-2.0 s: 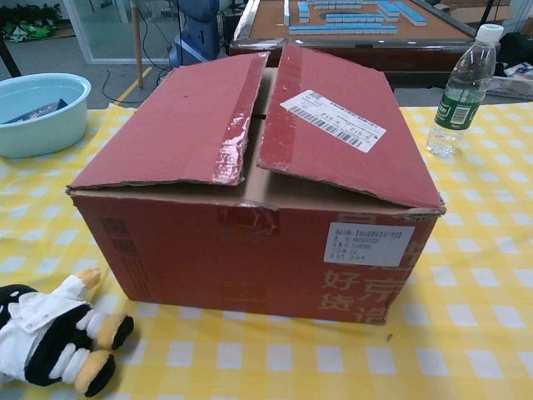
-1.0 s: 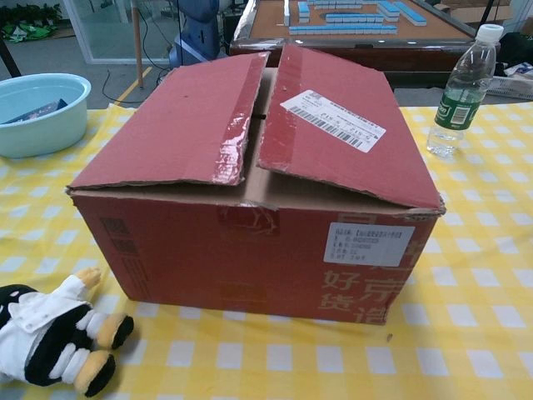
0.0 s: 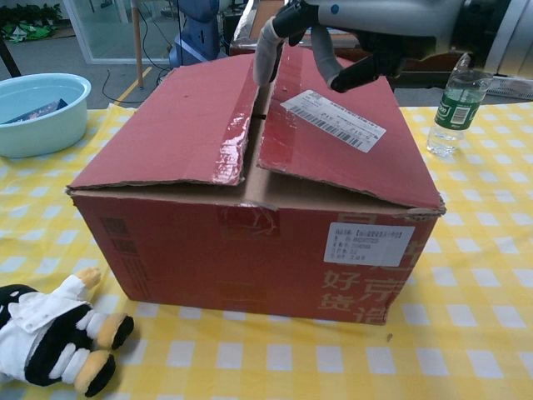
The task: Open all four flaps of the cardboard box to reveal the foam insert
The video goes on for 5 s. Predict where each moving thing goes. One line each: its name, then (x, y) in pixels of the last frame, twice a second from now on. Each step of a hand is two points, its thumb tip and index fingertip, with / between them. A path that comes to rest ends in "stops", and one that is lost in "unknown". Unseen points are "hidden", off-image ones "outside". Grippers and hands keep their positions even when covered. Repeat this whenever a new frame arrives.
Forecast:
left robot hand: outside outside outside outside outside outside outside (0, 38)/(37, 56) (101, 32)/(151, 58) (204, 41)/(256, 72) (232, 69)/(273, 99)
right robot hand: (318, 27)/(261, 82) (282, 53)/(237, 102) (295, 47)/(249, 95) (316, 17)/(264, 67) outside outside outside outside outside outside outside

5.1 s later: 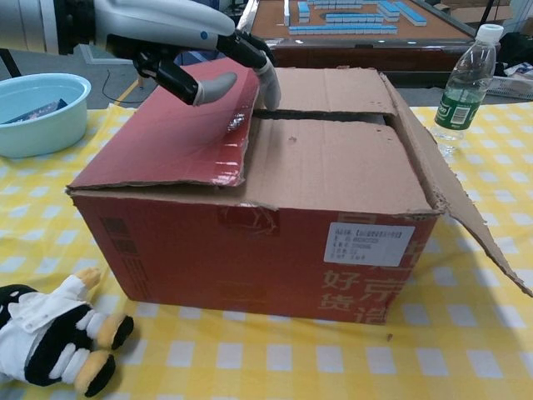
left robot hand: (234, 77)/(272, 107) (241, 87)/(265, 123) (243, 58)/(255, 102) (205, 13)/(219, 52) (162, 0)/(186, 7) outside outside outside outside outside outside
right robot hand: outside outside outside outside outside outside outside outside outside (484, 84)/(426, 53) (386, 112)/(332, 51)

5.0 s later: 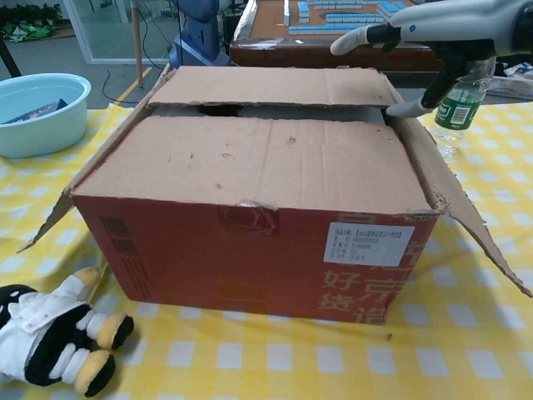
right robot hand: (388, 112)/(333, 51) (366, 112)/(316, 51) (361, 90)/(316, 37) (364, 25)/(325, 0) outside (360, 3)/(321, 0) outside (432, 35)/(371, 73) (416, 74)/(358, 112) (406, 80)/(353, 121) (400, 80)/(351, 120)

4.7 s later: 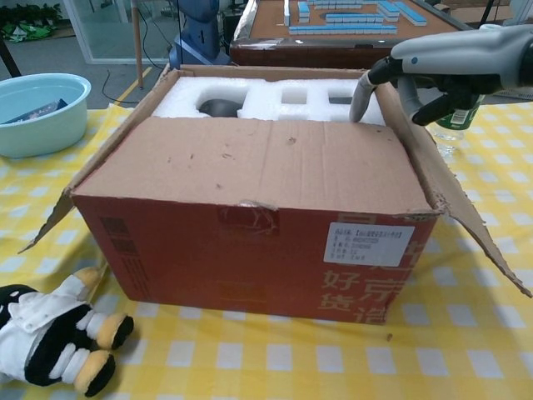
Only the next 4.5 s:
right robot hand: (405, 78)/(354, 120) (397, 81)/(350, 120) (401, 92)/(356, 126) (433, 53)/(367, 93) (489, 31)/(405, 50) (528, 27)/(443, 28) (530, 57)/(462, 46) (531, 88)/(487, 83) (525, 62)/(461, 111) (531, 58)/(467, 107)

